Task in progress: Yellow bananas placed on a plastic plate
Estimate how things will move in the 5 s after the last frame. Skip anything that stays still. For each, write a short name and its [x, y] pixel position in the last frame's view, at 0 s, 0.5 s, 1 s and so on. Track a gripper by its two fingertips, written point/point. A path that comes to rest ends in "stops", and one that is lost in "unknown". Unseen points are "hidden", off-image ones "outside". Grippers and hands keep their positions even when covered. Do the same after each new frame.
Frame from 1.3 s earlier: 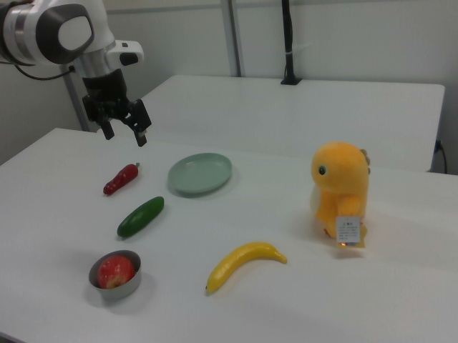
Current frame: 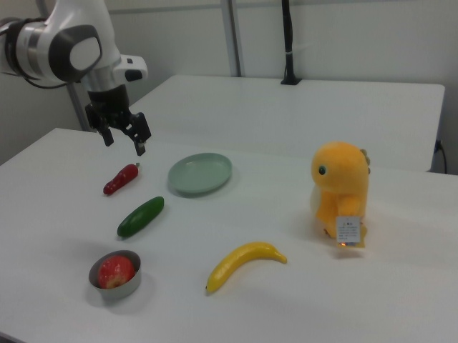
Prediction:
yellow banana: [242, 260] [242, 260] [242, 260] [242, 260] [242, 260] [242, 260] [242, 260] [242, 260] [243, 255] [245, 241] [220, 180]
gripper: [141, 154]/[112, 145] [146, 170]/[119, 160] [144, 196]/[120, 186] [144, 207]/[120, 197] [182, 210]/[160, 197] [228, 229]/[205, 213] [245, 249]/[221, 233] [250, 260]/[225, 245] [246, 265]/[236, 260] [248, 255]/[239, 251] [223, 187]/[216, 183]

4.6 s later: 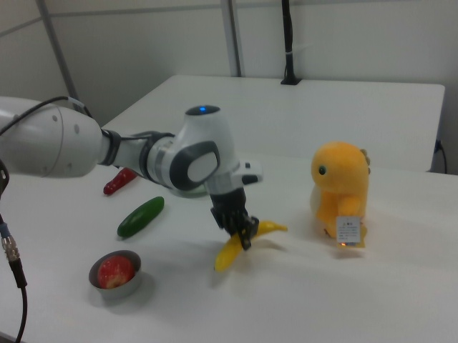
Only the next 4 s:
yellow banana: [245, 239] [217, 173] [206, 160] [197, 151] [199, 161] [200, 167] stops
gripper: [247, 248]/[239, 244] [221, 181]/[214, 178] [211, 160]/[204, 157] [199, 154]/[192, 150] [199, 154]/[186, 146] [201, 149]/[180, 136] [168, 144]/[144, 137] [143, 152]/[116, 143] [149, 168]/[122, 158]

